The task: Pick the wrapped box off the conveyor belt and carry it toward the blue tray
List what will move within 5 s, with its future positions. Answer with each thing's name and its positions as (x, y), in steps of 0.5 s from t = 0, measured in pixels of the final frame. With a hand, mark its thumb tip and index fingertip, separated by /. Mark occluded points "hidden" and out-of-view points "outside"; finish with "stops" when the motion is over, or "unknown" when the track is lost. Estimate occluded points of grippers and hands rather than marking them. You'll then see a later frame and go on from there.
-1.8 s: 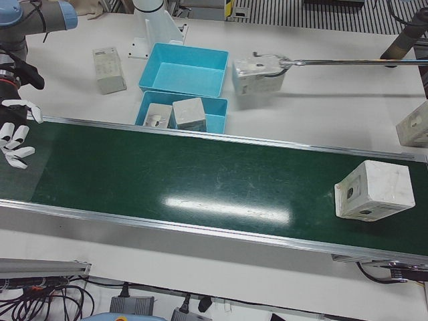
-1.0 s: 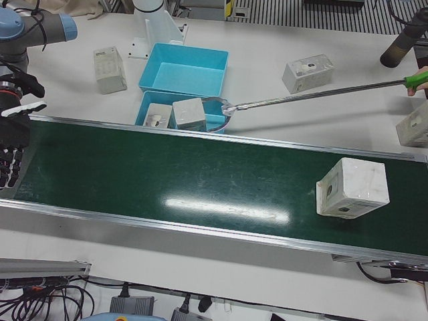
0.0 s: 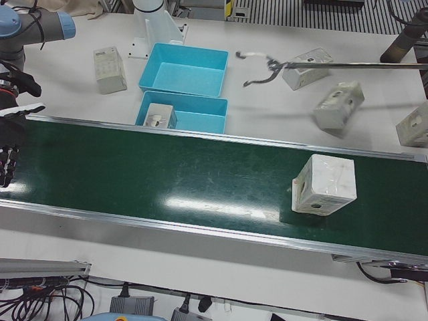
large white wrapped box: (324, 185) (311, 184) (297, 182) (284, 181) (270, 179) (256, 177) (243, 175) (230, 173) (216, 172) (201, 171) (188, 169)
white product box: (338, 106) (349, 112) (360, 118) (370, 124) (370, 124) (370, 124) (370, 124) (371, 125) (373, 125) (376, 126) (377, 126)
white product box: (159, 120) (162, 120) (164, 120) (166, 120) (165, 123) (214, 98) (267, 71) (308, 58) (326, 75) (344, 92) (356, 104)
metal reacher tool with green handle: (358, 66) (334, 70) (309, 75) (285, 79) (282, 90) (326, 75) (373, 60) (385, 50) (324, 53) (263, 56) (217, 60)
human hand on the right: outside outside outside (381, 64)/(384, 76) (384, 67)/(376, 74) outside outside outside outside outside (296, 67)/(296, 83)

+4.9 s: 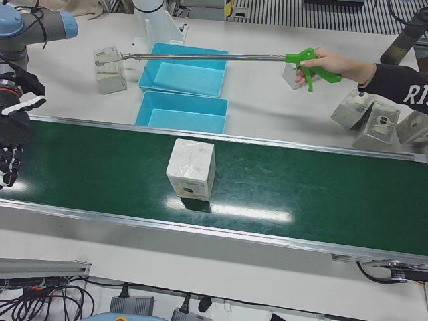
large white wrapped box: (191, 170) (178, 168) (166, 167) (153, 165) (141, 164) (129, 162) (117, 161) (105, 160) (93, 158) (81, 157) (69, 155)
white product box: (377, 126) (377, 126) (377, 126) (377, 126) (377, 126) (377, 126) (380, 128) (387, 132) (393, 136) hidden hidden
white product box: (356, 104) (356, 104) (356, 104) (356, 104) (356, 104) (356, 104) (359, 108) (363, 115) (367, 122) hidden hidden
white box with printed text: (110, 70) (101, 70) (122, 63) (195, 52) (281, 78) (320, 90) (320, 90) (320, 90) (320, 90) (331, 96) (346, 105)
metal reacher tool with green handle: (219, 58) (211, 66) (242, 61) (329, 43) (386, 64) (395, 55) (374, 41) (360, 46) (347, 50) (342, 51) (342, 51)
left five-fingered robot hand: (45, 100)/(11, 185) (44, 100)/(10, 185) (44, 101)/(10, 185) (45, 100)/(11, 184) (52, 100)/(20, 183) (48, 101)/(15, 184) (43, 103)/(8, 186) (46, 105)/(10, 187) (48, 108)/(12, 187) (49, 110)/(13, 188) (50, 111)/(14, 188)
human hand on the right: (300, 64)/(298, 81) (286, 76)/(293, 89) (277, 84)/(290, 94) outside outside outside outside outside (384, 116)/(371, 104) (376, 115)/(364, 102) (365, 115)/(353, 101)

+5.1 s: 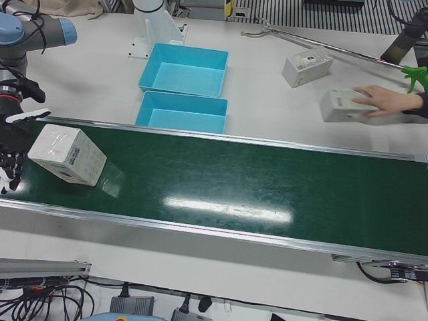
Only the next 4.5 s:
large white wrapped box: (68, 155) (56, 154) (45, 153) (35, 152) (30, 147) (44, 121) (58, 95) (81, 79) (122, 85) (143, 88)
white product box: (308, 67) (313, 72) (319, 76) (356, 99) (407, 131) stops
white box with printed text: (348, 106) (373, 124) (398, 141) (409, 150) stops
left five-fingered robot hand: (50, 112)/(14, 189) (50, 113)/(15, 189) (51, 113)/(15, 189) (44, 118)/(18, 182) (37, 121)/(24, 169) (49, 91)/(42, 148) (62, 61)/(61, 126) (83, 42)/(86, 112) (120, 48)/(126, 115) (139, 51)/(146, 116)
human hand on the right: (364, 115)/(352, 100) (349, 103)/(340, 84) (335, 91)/(329, 68) (368, 98)/(364, 81) (426, 116)/(424, 112) (424, 116)/(419, 112) (423, 116)/(414, 113) stops

